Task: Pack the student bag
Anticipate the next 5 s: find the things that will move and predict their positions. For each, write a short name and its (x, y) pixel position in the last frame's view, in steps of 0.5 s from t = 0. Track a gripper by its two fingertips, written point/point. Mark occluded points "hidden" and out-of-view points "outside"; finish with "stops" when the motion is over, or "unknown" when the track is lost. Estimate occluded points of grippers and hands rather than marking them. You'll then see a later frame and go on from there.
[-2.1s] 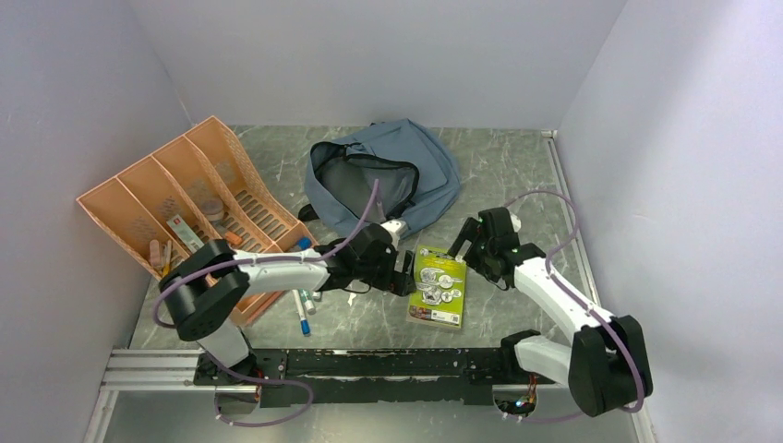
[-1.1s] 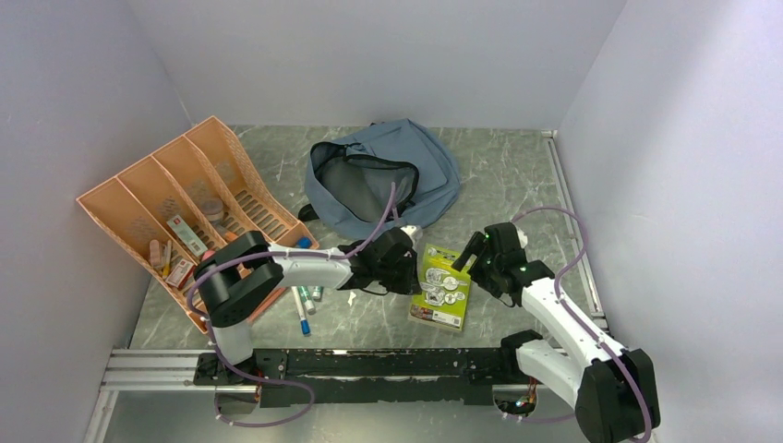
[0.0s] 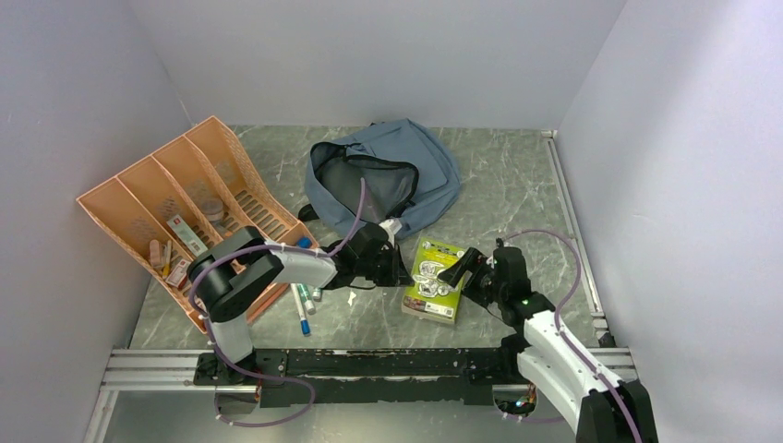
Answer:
green book: (436, 281) (447, 264) (459, 246) (444, 211) (408, 199) (401, 211) (404, 227) (405, 236) stops
robot's left gripper: (409, 286)/(410, 286) (409, 283)/(411, 284) (394, 277)/(407, 278) (380, 209)/(395, 218) (349, 187)/(363, 204) (348, 187)/(366, 230) (375, 212)/(379, 257) (382, 221)/(384, 254) (385, 228)/(386, 253) stops
robot's right gripper: (438, 276)/(458, 290) (433, 286)/(442, 295) (452, 265)/(458, 269) (448, 229)/(455, 229) (413, 214)/(418, 208) (423, 231)/(425, 221) (425, 237)/(426, 227) (423, 241)/(422, 231) (420, 235)/(420, 224) stops

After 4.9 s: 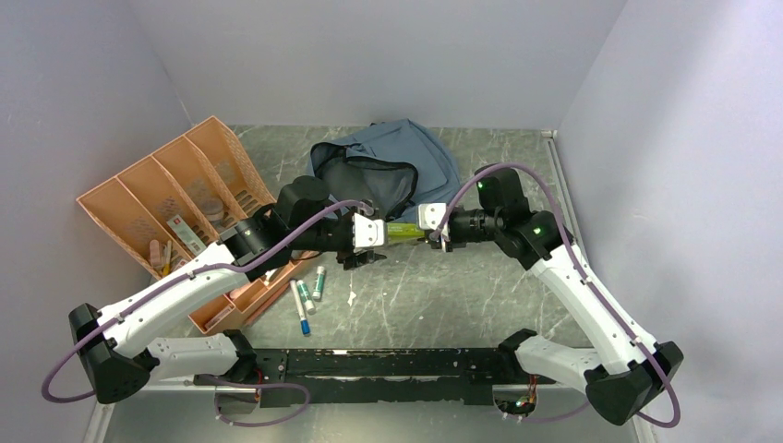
green book: (401, 233) (401, 237) (401, 241) (397, 240) (370, 209) (327, 174) (302, 164) (288, 163) (281, 167) stops
robot's left gripper: (385, 228)/(386, 256) (385, 232)/(386, 254) (386, 237)/(387, 247) (384, 242)/(385, 252) (350, 207)/(355, 212) (318, 179)/(325, 181) (291, 172)/(298, 171) (274, 173)/(283, 172) (272, 177)/(280, 176) (266, 178)/(275, 177) (265, 179)/(274, 178)
robot's right gripper: (417, 237)/(417, 227) (417, 239)/(416, 228) (418, 240)/(418, 230) (420, 247)/(423, 209) (422, 219)/(446, 188) (403, 186)/(435, 182) (383, 190)/(411, 187) (353, 198)/(377, 189) (355, 189)/(381, 174) (367, 187)/(385, 173) (377, 176)/(378, 175)

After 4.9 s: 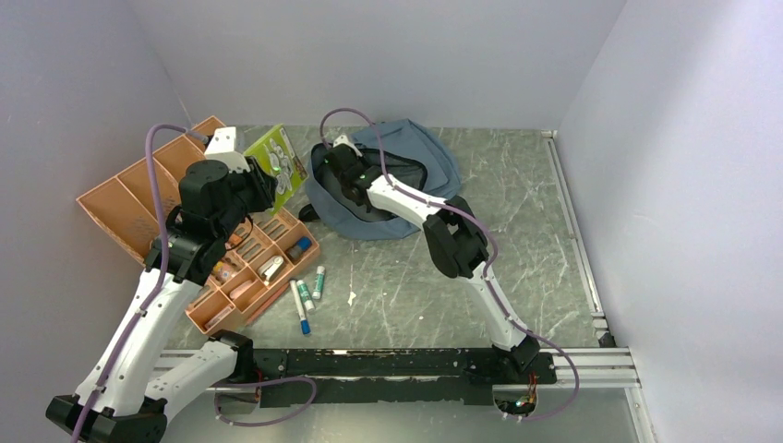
green book: (274, 168) (298, 170) (328, 170) (349, 169) (360, 168) (368, 166) (383, 164) (391, 167) (393, 169) (393, 171) (400, 174)
robot's left gripper: (265, 179)/(273, 178) (289, 179)/(297, 178) (328, 173)/(334, 170) (343, 170)/(348, 166) (360, 177)/(364, 172) (367, 175)/(371, 171) (384, 161)/(388, 157) (400, 156)/(404, 152) (393, 163)/(405, 151) (375, 167)/(393, 153) (363, 173)/(383, 166)
robot's right gripper: (376, 177)/(379, 175) (386, 152)/(386, 151) (384, 156)/(384, 156) (384, 151)/(385, 151) (384, 150)/(384, 150) (384, 151)/(384, 151) (382, 153)/(383, 153) (385, 154)/(386, 154) (386, 154)/(387, 154) (386, 154)/(386, 154) (402, 156)/(403, 156)

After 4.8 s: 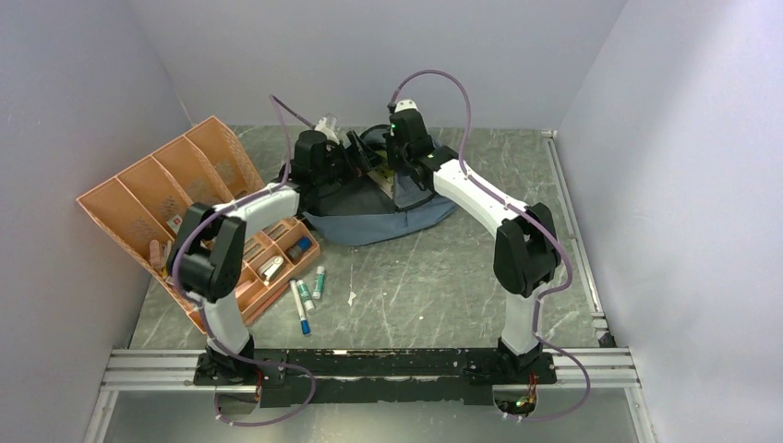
green book: (393, 173) (415, 177) hidden hidden hidden hidden hidden hidden hidden hidden hidden
blue backpack: (382, 186) (417, 196) (422, 201) stops
robot's left gripper: (366, 172)/(386, 161) (354, 174)/(375, 170) (342, 186)/(366, 185) (343, 208)/(371, 210) (342, 213)/(368, 212) (342, 217)/(367, 216) stops
robot's right gripper: (394, 157)/(394, 157) (436, 154)/(437, 154) (413, 196)/(427, 193) (418, 185)/(447, 181) (434, 166)/(465, 163) (428, 181)/(449, 166) (420, 184)/(435, 164) (420, 185)/(424, 179) (408, 180)/(409, 180) (384, 205)/(385, 204) (380, 204)/(387, 198)

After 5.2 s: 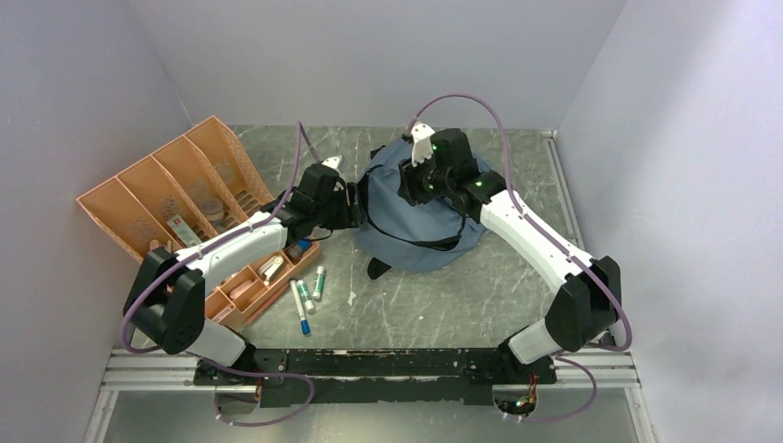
robot's left gripper: (346, 219)/(366, 218) (347, 219)/(366, 218) (340, 205)/(362, 204) (342, 195)/(363, 193) (353, 201)/(357, 201) (366, 219)/(366, 219) stops
robot's right gripper: (399, 192)/(409, 187) (407, 226)/(415, 222) (397, 213)/(407, 210) (376, 174)/(386, 179) (373, 166)/(383, 172) (380, 174)/(390, 181) (377, 172)/(386, 178) (372, 176)/(380, 183) (370, 179)/(376, 184) (372, 180)/(378, 184) (376, 179)/(383, 184)

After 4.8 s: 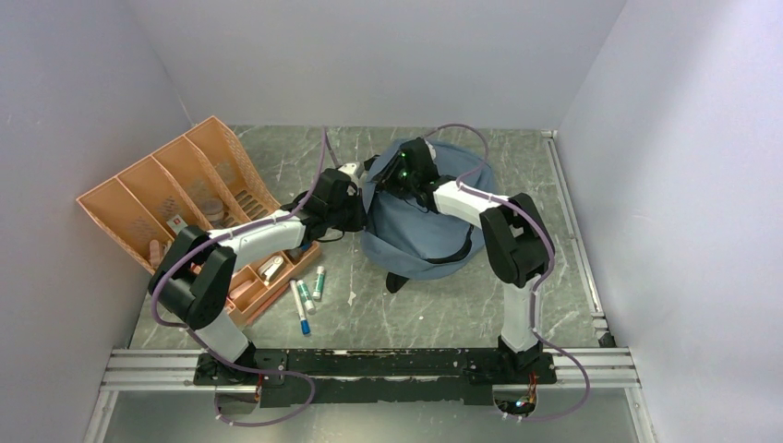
blue backpack: (427, 209) (427, 209) (428, 209) (429, 213) (429, 219) (428, 226) (428, 227) (428, 227) (427, 224) (421, 214) (421, 208)
robot's left gripper: (370, 222)/(370, 222) (370, 222)/(370, 222) (369, 223)/(371, 223) (342, 199)/(359, 195) (336, 198)/(353, 191) (355, 212)/(370, 206) (369, 224)/(386, 218) (377, 225)/(378, 225) (374, 217)/(374, 217) (366, 194)/(367, 194) (363, 185)/(368, 183)
robot's right gripper: (374, 179)/(382, 185) (380, 180)/(384, 183) (384, 181)/(384, 181) (376, 181)/(376, 181) (366, 207)/(366, 207) (375, 223)/(375, 223) (372, 229)/(372, 229) (373, 231)/(373, 231) (373, 234)/(374, 234) (375, 245)/(375, 245) (382, 248)/(382, 248)

